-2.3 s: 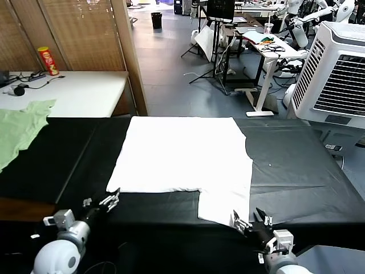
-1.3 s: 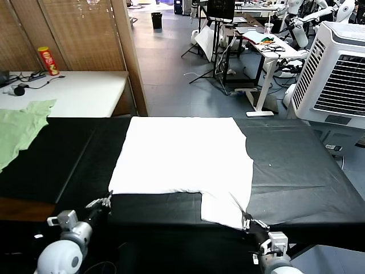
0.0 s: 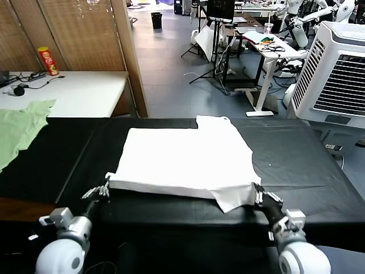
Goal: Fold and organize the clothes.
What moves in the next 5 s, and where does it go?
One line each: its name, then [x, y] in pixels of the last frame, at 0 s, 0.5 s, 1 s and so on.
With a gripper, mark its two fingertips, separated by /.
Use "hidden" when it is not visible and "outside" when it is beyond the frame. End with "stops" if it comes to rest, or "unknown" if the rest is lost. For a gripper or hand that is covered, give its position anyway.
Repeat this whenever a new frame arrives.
white T-shirt: [189, 162] [186, 156] [186, 155] [185, 155] [185, 155] [184, 161] [183, 169] [182, 177] stops
robot's left gripper: [110, 178]/[112, 177] [111, 167]/[113, 166] [111, 163]/[116, 162] [101, 170]/[121, 167] [106, 180]/[121, 178] [111, 184]/[113, 184] [103, 198]/[105, 198] [89, 216]/[106, 215] [85, 185]/[109, 183] [98, 140]/[117, 139] [109, 146]/[126, 144]
robot's right gripper: [251, 173]/[249, 173] [244, 163]/[243, 163] [248, 165]/[237, 166] [256, 180]/[235, 182] [246, 187]/[241, 187] [254, 191]/[252, 191] [257, 211]/[255, 211] [269, 209]/[247, 212] [271, 152]/[249, 154] [249, 129]/[230, 130] [238, 135]/[221, 137]

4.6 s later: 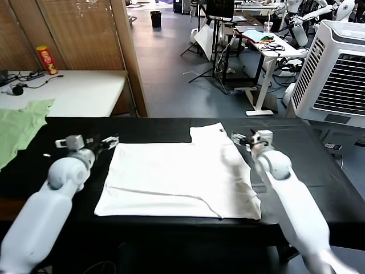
white T-shirt: [182, 178] [182, 178] [182, 178] [182, 178] [182, 175] [180, 183] [182, 190] stops
robot's left gripper: [101, 138]/[120, 136] [110, 147]/[128, 145] [117, 146]/[133, 145] [125, 147]/[127, 146] [120, 143]/[121, 143] [111, 156]/[113, 156] [113, 183]/[115, 183] [104, 188]/[119, 189] [103, 177]/[123, 176] [107, 177]/[123, 175] [116, 171]/[118, 171]
robot's right gripper: [244, 130]/[227, 131] [238, 136]/[221, 137] [233, 138]/[221, 138] [229, 135]/[228, 135] [235, 132]/[234, 133] [244, 161]/[242, 162] [244, 183]/[242, 184] [257, 178]/[240, 182] [262, 160]/[242, 161] [246, 162]/[238, 162] [245, 165]/[243, 164]

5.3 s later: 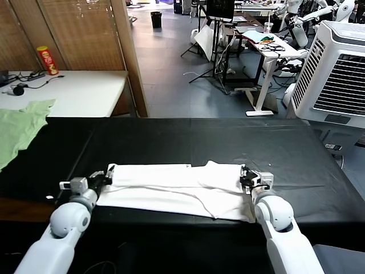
white T-shirt: [180, 190] [180, 190] [179, 190] [179, 190] [131, 187] [140, 187] [149, 188] [157, 189] stops
robot's left gripper: [111, 167]/[117, 167] [95, 165]/[115, 163] [103, 186]/[121, 184] [111, 185]/[113, 185] [65, 172]/[68, 173] [104, 173]/[107, 173] [166, 176]/[168, 176] [178, 180]/[187, 180] [156, 170]/[177, 171] [110, 172]/[131, 172] [115, 181]/[132, 177]
robot's right gripper: [246, 166]/[240, 166] [259, 166]/[239, 166] [258, 165]/[237, 166] [259, 164]/[237, 165] [262, 168]/[240, 168] [265, 172]/[243, 172] [269, 177]/[246, 176] [259, 175]/[237, 176] [221, 172]/[201, 177] [214, 175]/[195, 183] [220, 167]/[199, 172]

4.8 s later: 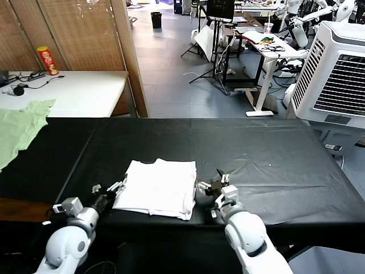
white T-shirt: [157, 189] [157, 189] [135, 185] [112, 180] [89, 172] [130, 182] [144, 186] [153, 189] [163, 185] [177, 180] [177, 180]
robot's left gripper: [110, 178]/[129, 175] [124, 183]/[135, 178] [126, 180]/[127, 179] [87, 167]/[89, 167] [78, 150]/[80, 150] [158, 174]/[162, 175] [154, 166]/[176, 172] [134, 166]/[157, 172] [123, 170]/[147, 174] [113, 178]/[137, 180] [108, 187]/[132, 189]
robot's right gripper: [216, 170]/[196, 175] [223, 165]/[202, 169] [230, 166]/[208, 170] [233, 169]/[211, 173] [233, 174]/[211, 178] [225, 185]/[204, 190] [208, 189]/[188, 193] [193, 187]/[180, 187] [194, 178]/[193, 178] [224, 168]/[213, 169] [258, 183]/[233, 187]

